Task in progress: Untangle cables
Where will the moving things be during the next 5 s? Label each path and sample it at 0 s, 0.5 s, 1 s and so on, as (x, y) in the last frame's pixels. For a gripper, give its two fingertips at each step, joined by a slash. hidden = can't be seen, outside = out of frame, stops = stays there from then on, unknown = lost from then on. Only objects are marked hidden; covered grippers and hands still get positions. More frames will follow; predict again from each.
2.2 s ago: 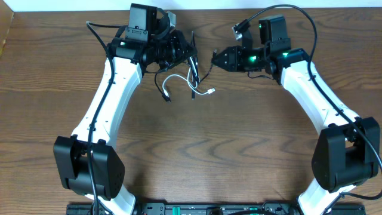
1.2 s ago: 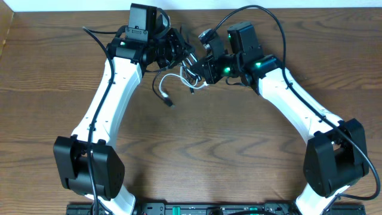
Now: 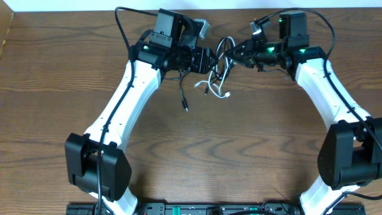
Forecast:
black cable: (212, 72) (218, 70) (220, 70) (213, 69) (224, 80) (235, 85) (239, 86) (246, 90) (242, 89) (229, 87) (220, 85)
white cable: (220, 72) (227, 73) (231, 75) (222, 72) (239, 84) (245, 91) (246, 92) (247, 93) (246, 92) (237, 84) (231, 78)
robot's left gripper: (205, 58)/(218, 61) (222, 58)/(232, 62) (228, 65)/(236, 67) (210, 60)/(220, 59) (197, 70)/(208, 69) (208, 70)/(219, 71) (237, 79)/(249, 82) (249, 98)/(260, 105) (250, 101)/(251, 101) (234, 55)/(236, 55) (232, 55)/(233, 55)
robot's right gripper: (226, 54)/(226, 54) (230, 53)/(230, 53) (230, 52)/(230, 52) (230, 56)/(230, 56) (253, 70)/(253, 70) (263, 79)/(288, 90) (291, 75)/(315, 91) (286, 75)/(310, 89) (282, 74)/(306, 87) (249, 66)/(269, 71) (225, 62)/(241, 61)

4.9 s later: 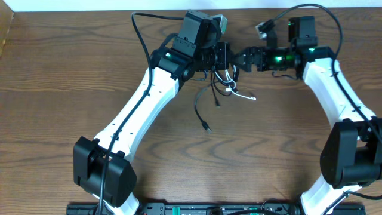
black cable: (220, 86) (209, 86) (190, 88) (170, 89) (172, 92) (171, 93) (167, 92) (164, 91) stops
white cable: (230, 79) (218, 78) (194, 77) (169, 76) (176, 76) (180, 83) (174, 85) (167, 87) (164, 88) stops
robot's left gripper: (232, 55)/(233, 55) (231, 54)/(232, 54) (192, 30)/(193, 29) (181, 28)/(182, 28) (196, 35)/(197, 35) (215, 61)/(217, 61) (215, 77)/(238, 80) (173, 66)/(196, 63) (133, 77)/(150, 70) (134, 80)/(148, 77) (138, 77)/(147, 76)
robot's right gripper: (229, 60)/(245, 60) (233, 63)/(240, 63) (241, 75)/(245, 76) (234, 72)/(240, 73) (217, 66)/(225, 66) (238, 59)/(248, 62) (246, 58)/(257, 62) (239, 58)/(251, 61) (202, 55)/(216, 54) (208, 61)/(223, 59) (209, 61)/(225, 59)

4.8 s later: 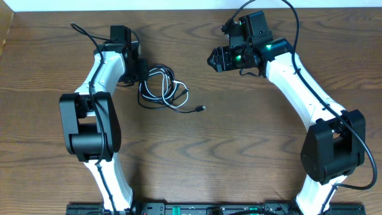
black cable: (162, 91) (162, 91) (163, 91) (176, 89) (182, 77) (168, 72) (162, 80) (163, 81) (163, 81) (164, 81) (164, 76)
white cable: (164, 88) (164, 88) (165, 88) (176, 86) (181, 75) (172, 69) (169, 72) stops
robot's left gripper: (138, 78)/(146, 76) (138, 77)/(148, 75) (144, 79)/(152, 78) (158, 80)/(159, 80) (168, 62)/(169, 62) (157, 55)/(158, 55) (154, 59)/(154, 58) (154, 62)/(154, 61) (155, 62)/(155, 61) (159, 63)/(160, 62) (149, 61)/(149, 60)
robot's right gripper: (209, 61)/(224, 59) (210, 62)/(225, 60) (210, 62)/(226, 60) (211, 62)/(226, 60) (206, 61)/(221, 58) (192, 68)/(202, 62) (171, 85)/(182, 77) (172, 83)/(181, 76) (171, 83)/(180, 77) (175, 82)/(182, 79) (191, 81)/(191, 81)

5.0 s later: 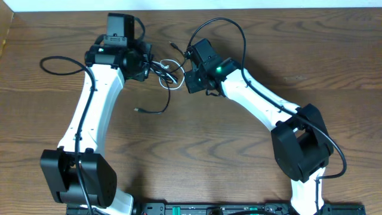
black cable: (164, 76) (164, 77) (164, 78) (165, 82) (165, 82) (179, 98) (182, 106) (181, 110) (181, 110) (182, 107) (183, 100)
white cable: (168, 72) (167, 73) (167, 74) (168, 77) (168, 80) (176, 95) (178, 102) (177, 104) (177, 105) (177, 99) (177, 83)
robot's left gripper: (149, 61)/(149, 60) (151, 62)/(151, 61) (156, 63)/(156, 62) (158, 70)/(158, 69) (153, 80)/(163, 65) (148, 75)/(169, 68) (150, 77)/(170, 75) (169, 95)/(181, 92) (173, 96)/(174, 95) (176, 56)/(177, 56) (179, 26)/(180, 26)
robot's right gripper: (191, 81)/(191, 81) (178, 79)/(180, 78) (177, 84)/(181, 81) (177, 78)/(177, 78) (184, 70)/(184, 70) (203, 46)/(203, 46) (224, 40)/(228, 38) (224, 42)/(231, 40) (224, 44)/(231, 42) (217, 52)/(224, 50) (204, 61)/(210, 58)

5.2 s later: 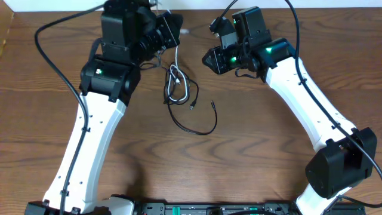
black cable: (183, 97) (182, 96) (183, 96) (191, 91) (249, 73) (239, 72) (248, 74) (258, 77) (260, 79) (258, 82) (257, 88)
white cable: (177, 76) (178, 73) (181, 73) (192, 68) (230, 39) (218, 46) (217, 48) (215, 49) (218, 55) (226, 67) (237, 79)
robot's left gripper: (180, 15)/(181, 15) outside outside outside outside outside outside outside (86, 16)/(87, 16) (129, 45)/(130, 44) (149, 48)/(151, 48)
robot's right gripper: (203, 61)/(209, 59) (196, 67)/(203, 63) (189, 79)/(192, 76) (204, 63)/(204, 63) (255, 54)/(255, 54) (259, 63)/(259, 63) (263, 68)/(277, 74) (283, 71)/(300, 78) (286, 76)/(299, 81) (268, 69)/(275, 71) (273, 51)/(281, 51)

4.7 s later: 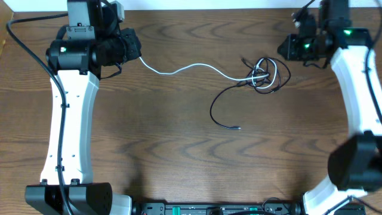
black cable: (257, 84) (257, 90) (258, 96) (257, 96) (255, 96) (251, 90) (246, 78) (246, 79) (246, 80) (247, 91) (244, 94)
white cable: (230, 72) (241, 83) (252, 92) (257, 86) (256, 85) (251, 77) (247, 61) (248, 60) (249, 65) (248, 90) (240, 105)
robot's left gripper: (139, 45)/(140, 45) (148, 47)/(153, 46) (144, 49)/(158, 47) (155, 51)/(169, 49) (155, 51)/(169, 49) (154, 50)/(168, 48) (157, 50)/(171, 48) (165, 49)/(179, 47) stops
robot's right gripper: (278, 50)/(281, 50) (263, 62)/(276, 61) (272, 68)/(288, 68) (272, 84)/(280, 84) (270, 85)/(274, 86) (262, 76)/(262, 76) (263, 27)/(263, 27) outside (264, 7)/(264, 7) (236, 60)/(239, 60) (226, 66)/(242, 65)

